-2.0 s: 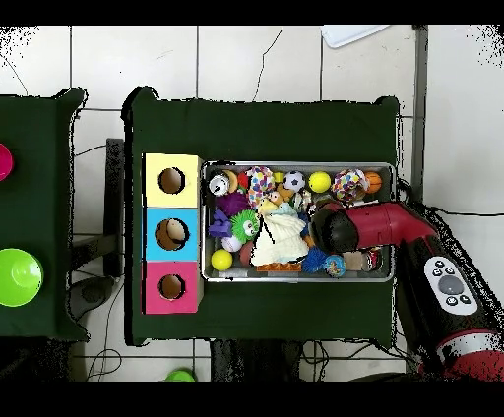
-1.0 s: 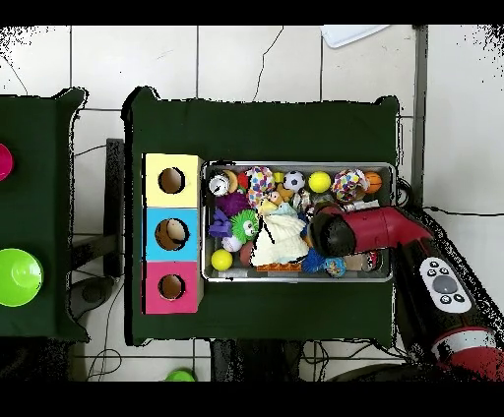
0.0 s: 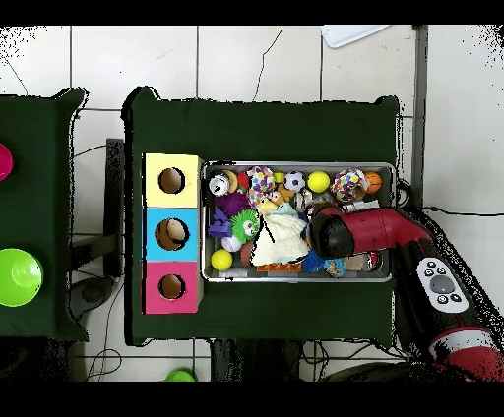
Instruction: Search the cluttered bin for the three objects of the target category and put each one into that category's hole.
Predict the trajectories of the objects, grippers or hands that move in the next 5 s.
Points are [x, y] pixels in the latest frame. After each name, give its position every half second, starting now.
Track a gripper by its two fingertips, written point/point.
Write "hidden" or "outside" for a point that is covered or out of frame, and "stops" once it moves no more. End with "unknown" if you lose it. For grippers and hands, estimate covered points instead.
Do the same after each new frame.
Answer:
gripper: [322, 204]/[330, 203] [319, 204]/[333, 202] [319, 204]/[333, 202] [319, 202]/[333, 199] [322, 200]/[336, 197] [325, 198]/[339, 196] [327, 197]/[338, 195] [327, 197]/[338, 195] [327, 197]/[338, 195] [331, 201]/[339, 200] [335, 203]/[335, 203]

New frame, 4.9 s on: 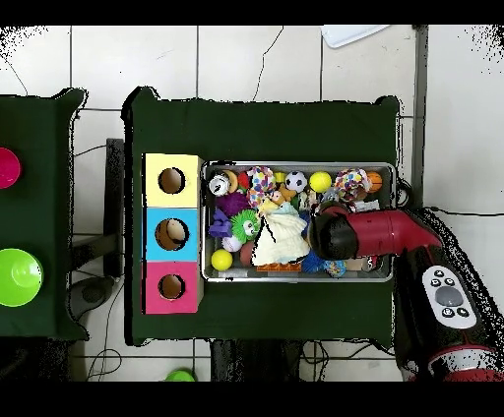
gripper: [335, 203]/[335, 203] [336, 203]/[336, 203] [334, 203]/[336, 202] [325, 202]/[340, 201] [325, 202]/[340, 201] [322, 205]/[337, 204] stops

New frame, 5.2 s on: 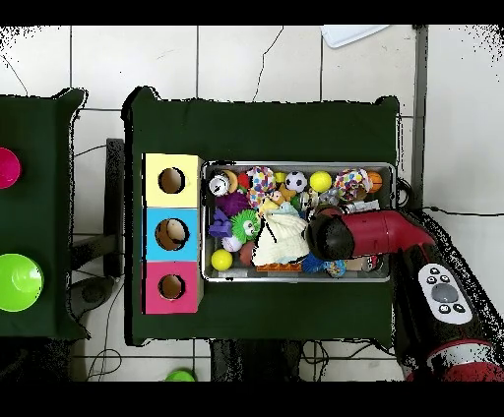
gripper: [321, 208]/[336, 206] [323, 207]/[338, 206] [325, 208]/[340, 207] [325, 208]/[339, 207] [323, 209]/[337, 207] [323, 207]/[337, 205] [325, 204]/[340, 202] [333, 203]/[334, 202] [334, 202]/[335, 202] [326, 202]/[341, 200] [326, 202]/[340, 200]

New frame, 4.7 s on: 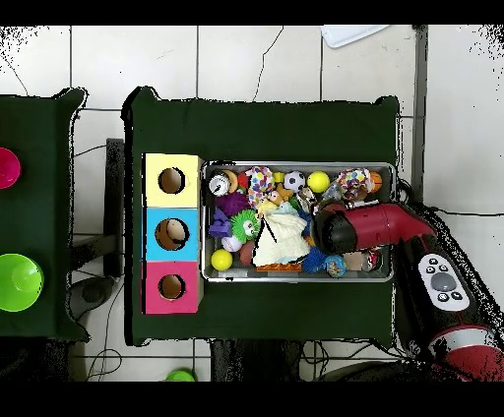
gripper: [326, 202]/[340, 200] [326, 202]/[340, 200] [333, 200]/[333, 200] [333, 200]/[333, 200] [334, 200]/[334, 200] [337, 197]/[337, 197] [337, 190]/[337, 190] [335, 191]/[335, 191] [327, 192]/[343, 190] [322, 197]/[337, 196] [328, 198]/[342, 199]

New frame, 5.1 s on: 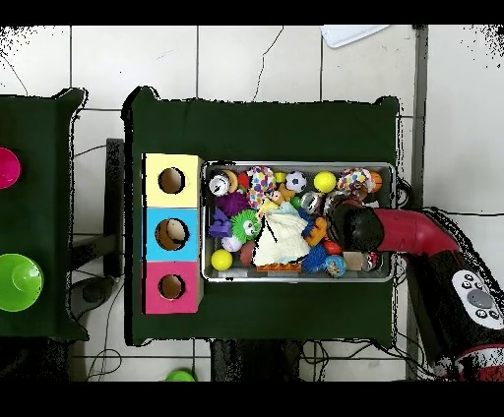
gripper: [330, 197]/[344, 199] [333, 196]/[347, 199] [333, 197]/[347, 199] [334, 192]/[349, 194] [336, 199]/[351, 200] [334, 209]/[348, 210] [331, 210]/[345, 211] [331, 209]/[346, 211] [335, 209]/[350, 210] [338, 202]/[353, 203] [340, 199]/[356, 200]

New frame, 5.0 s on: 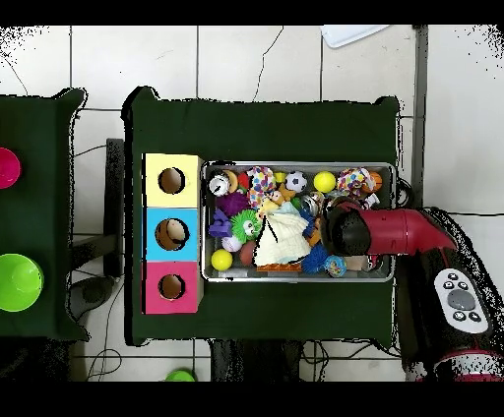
gripper: [340, 199]/[355, 200] [344, 196]/[360, 196] [337, 185]/[352, 183] [324, 174]/[339, 170] [318, 181]/[332, 175] [335, 183]/[348, 176] [352, 173]/[365, 165] [348, 171]/[361, 163] [333, 182]/[345, 175] [330, 189]/[342, 181] [330, 194]/[342, 186]

